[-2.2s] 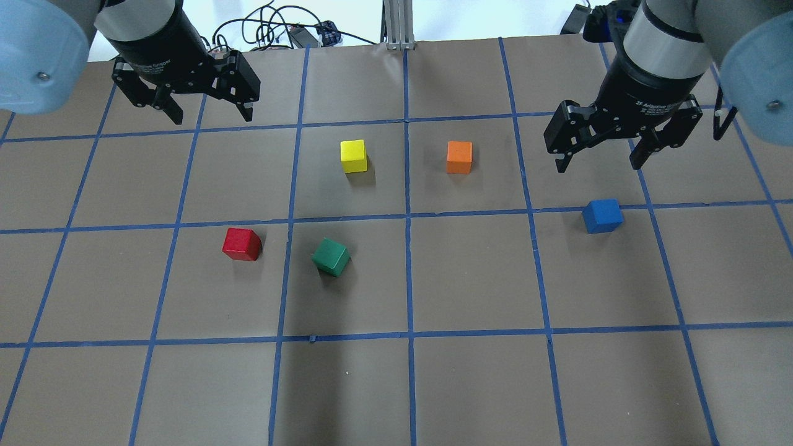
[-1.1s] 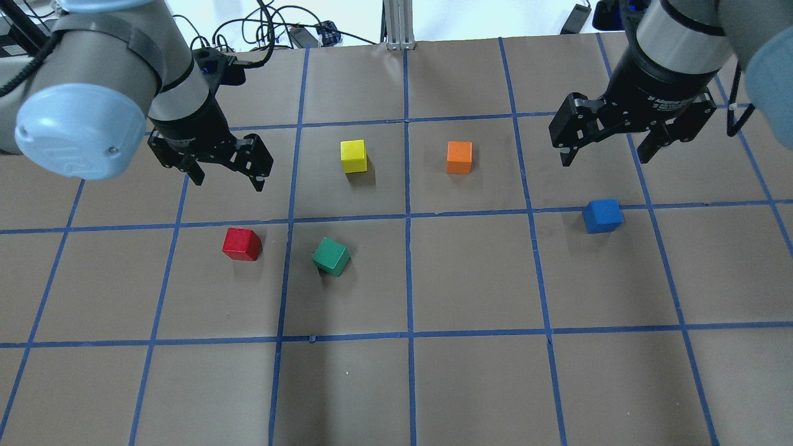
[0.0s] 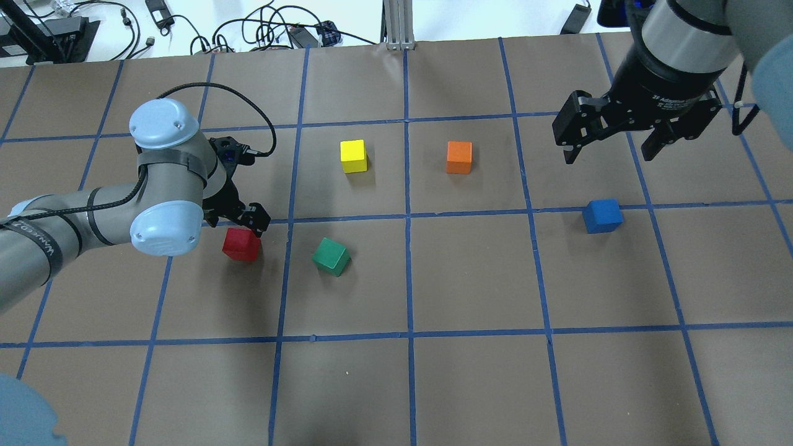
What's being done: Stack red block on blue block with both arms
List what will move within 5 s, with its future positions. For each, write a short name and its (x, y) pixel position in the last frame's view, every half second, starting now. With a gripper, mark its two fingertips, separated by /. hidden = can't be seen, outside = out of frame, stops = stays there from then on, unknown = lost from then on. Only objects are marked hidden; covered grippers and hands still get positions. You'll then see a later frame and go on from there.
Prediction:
red block: (242, 244) (260, 225) (278, 206) (357, 195) (400, 209) (411, 214) stops
robot's left gripper: (217, 224)/(259, 233) (230, 233)/(261, 238) (253, 206)/(278, 209) (343, 184)/(369, 182) (393, 203)/(418, 200) (390, 198)/(427, 193) (343, 137)/(393, 130) (242, 119)/(300, 120) (214, 125)/(275, 128) (213, 127)/(274, 129) (215, 132)/(276, 135)
robot's right gripper: (569, 159)/(641, 156) (570, 159)/(642, 156) (571, 159)/(642, 156) (571, 159)/(642, 156) (571, 159)/(643, 157) (571, 158)/(642, 155) (566, 157)/(637, 155) (525, 142)/(588, 144) (448, 165)/(502, 169) (406, 187)/(454, 186) (394, 200)/(439, 195)

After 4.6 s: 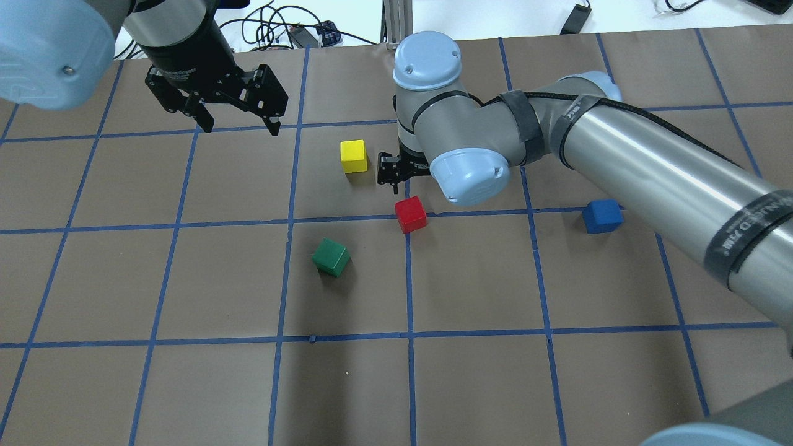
red block: (411, 214) (411, 214) (413, 214) (415, 214) (440, 204) (506, 193) (557, 194) (579, 195) (600, 197) (614, 199) (612, 203)
robot's right gripper: (400, 190)/(447, 188) (394, 203)/(438, 197) (393, 215)/(436, 208) (399, 219)/(431, 213) (419, 210)/(446, 205) (495, 188)/(526, 187) (556, 199)/(587, 198) (592, 207)/(620, 202) (599, 203)/(625, 196) stops

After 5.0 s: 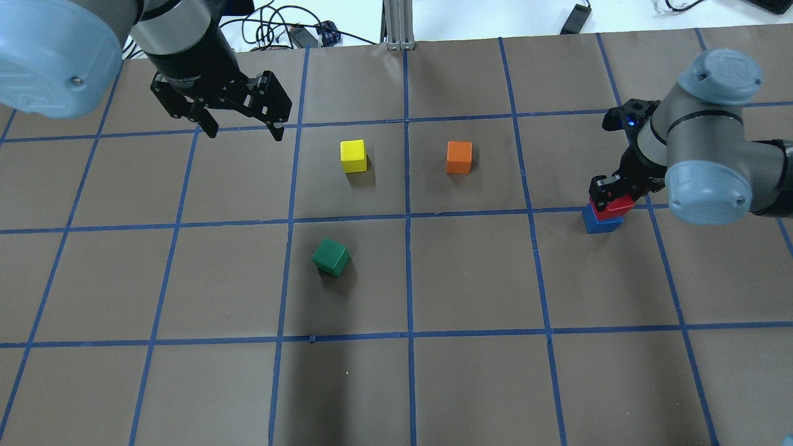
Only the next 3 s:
robot's right gripper: (600, 207)/(626, 201) (601, 208)/(628, 203) (595, 208)/(639, 199) (610, 191)/(662, 186) (609, 165)/(676, 170) (562, 170)/(630, 175) (553, 168)/(620, 172)

